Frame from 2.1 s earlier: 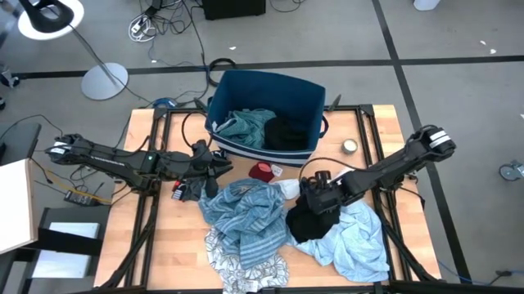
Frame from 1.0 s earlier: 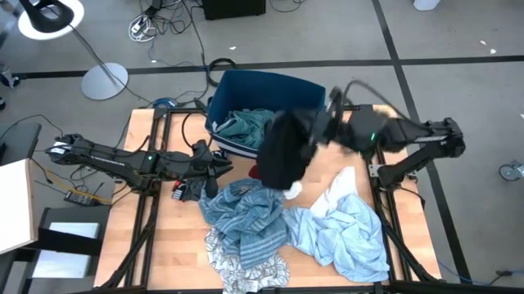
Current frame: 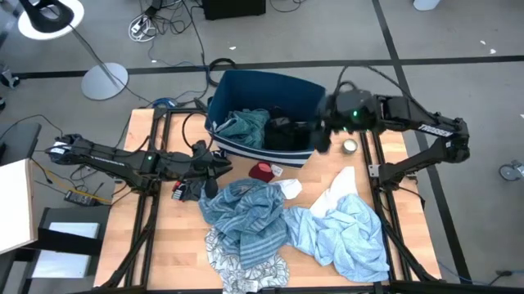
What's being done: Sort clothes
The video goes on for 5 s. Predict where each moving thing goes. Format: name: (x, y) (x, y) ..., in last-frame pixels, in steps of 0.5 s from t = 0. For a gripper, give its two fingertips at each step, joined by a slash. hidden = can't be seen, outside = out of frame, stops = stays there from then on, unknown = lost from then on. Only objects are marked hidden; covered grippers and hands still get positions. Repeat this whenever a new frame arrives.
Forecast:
black garment: (287, 132) (286, 127) (286, 121) stops
gray underwear with lettered waistband: (202, 176) (202, 176) (202, 176) (202, 176) (202, 176) (202, 176) (212, 170) (227, 160) (241, 150) (253, 140) (264, 131)
robot's left gripper: (231, 163)/(233, 167) (231, 161)/(232, 166) (216, 153)/(218, 157) (206, 162)/(209, 165) (207, 159)/(210, 162) (196, 156)/(203, 160) (200, 166)/(201, 167) (215, 147)/(215, 147) (246, 101)/(246, 101) (273, 63)/(274, 63) (267, 79)/(270, 84)
robot's right gripper: (303, 127)/(306, 121) (295, 169)/(296, 163) (303, 145)/(304, 143) (311, 177)/(311, 176) (321, 191)/(321, 190) (324, 196)/(325, 194) stops

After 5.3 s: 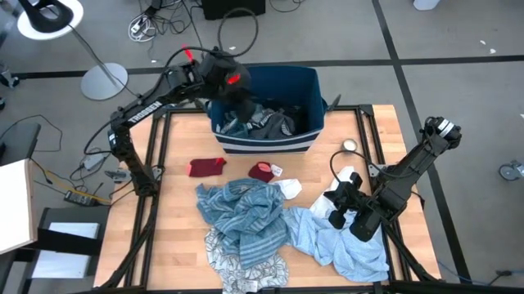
blue striped towel: (245, 219) (245, 219) (245, 219) (245, 219) (245, 219) (245, 219) (245, 219) (245, 219) (245, 219) (246, 215) (249, 204)
robot's left gripper: (253, 93)/(256, 99) (244, 129)/(246, 137) (223, 159)/(226, 166) (218, 166)/(220, 173) (218, 165)/(221, 171) (219, 161)/(221, 167) (219, 162)/(222, 168) (221, 163)/(224, 169) (222, 162)/(225, 168) (223, 162)/(226, 168) (227, 152)/(230, 159)
robot's right gripper: (325, 195)/(325, 194) (315, 191)/(316, 190) (292, 202)/(293, 193) (275, 204)/(275, 192) (264, 207)/(263, 199) (255, 198)/(255, 198) (261, 195)/(260, 187) (264, 196)/(263, 183) (265, 205)/(264, 194) (254, 189)/(254, 189) (242, 153)/(242, 153)

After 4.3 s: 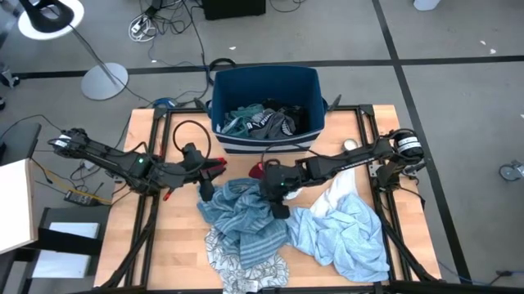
blue striped towel: (245, 219) (248, 208) (250, 161) (280, 93) (290, 90) (277, 116) (277, 119) (277, 119) (275, 117) (274, 115) (272, 112)
robot's left gripper: (223, 162)/(226, 168) (224, 156)/(227, 162) (228, 153)/(230, 160) (228, 154)/(230, 160) (228, 149)/(230, 155) (225, 155)/(227, 161) (221, 155)/(224, 161) stops
robot's right gripper: (259, 199)/(259, 198) (246, 170)/(246, 170) (244, 102)/(244, 102) outside outside (278, 77)/(278, 77) (280, 104)/(281, 98) (278, 121)/(282, 113) (272, 118)/(277, 112) (269, 106)/(274, 100) (286, 104)/(290, 96)

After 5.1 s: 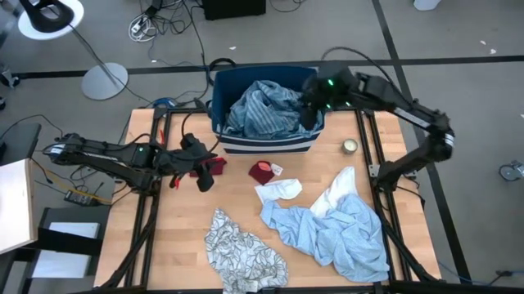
dark red sock: (206, 167) (206, 167) (206, 167) (206, 167) (214, 162) (222, 157) (230, 146) (243, 113) (277, 100) (276, 111) (276, 111)
robot's left gripper: (218, 155)/(221, 161) (208, 157)/(212, 162) (208, 157)/(212, 161) (209, 158)/(213, 161) (211, 159)/(212, 159) (226, 163)/(226, 163) (230, 142)/(230, 142) (242, 100)/(242, 100) (272, 89)/(273, 91) (277, 90)/(280, 94) (267, 94)/(271, 99)
robot's right gripper: (292, 110)/(296, 102) (317, 148)/(321, 139) (315, 167)/(318, 159) (313, 170)/(316, 162) stops

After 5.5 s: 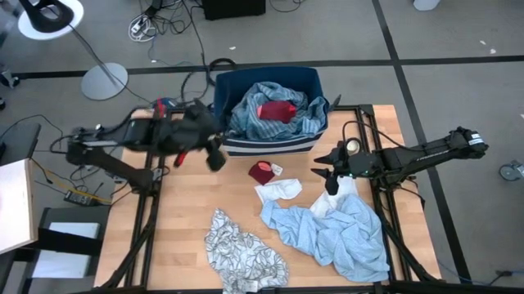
dark red sock with white tag: (263, 171) (263, 171) (263, 171) (263, 171) (257, 172) (241, 172) (257, 102) (266, 104) stops
robot's left gripper: (228, 128)/(231, 133) (212, 155)/(214, 159) (208, 157)/(210, 161) (209, 160)/(210, 164) (211, 164)/(212, 169) (214, 173)/(215, 177) (220, 175)/(221, 180) stops
robot's right gripper: (311, 169)/(314, 161) (308, 174)/(309, 166) (294, 188)/(295, 180) (271, 189)/(274, 180) (256, 180)/(259, 174) (240, 176)/(240, 176) (254, 108)/(255, 107) (271, 110)/(277, 103) (314, 156)/(319, 148) (334, 193)/(340, 187) (342, 222)/(347, 216)

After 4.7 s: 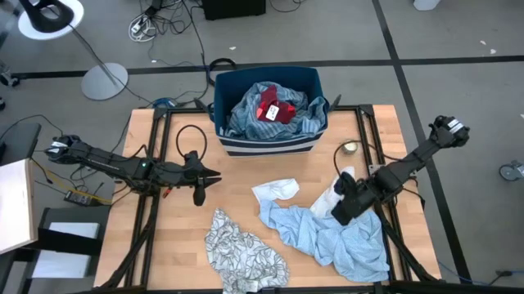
light blue shirt: (332, 236) (332, 236) (329, 238) (308, 210) (293, 162) (286, 100) (277, 112) (267, 124) (262, 131) stops
robot's right gripper: (336, 210)/(341, 204) (345, 225)/(350, 220) (342, 227)/(342, 226) (326, 189)/(326, 189) (298, 108)/(298, 108) (305, 11)/(305, 11) outside (261, 85)/(261, 85) (243, 120)/(243, 119) (242, 114)/(246, 109) (266, 96)/(271, 88)

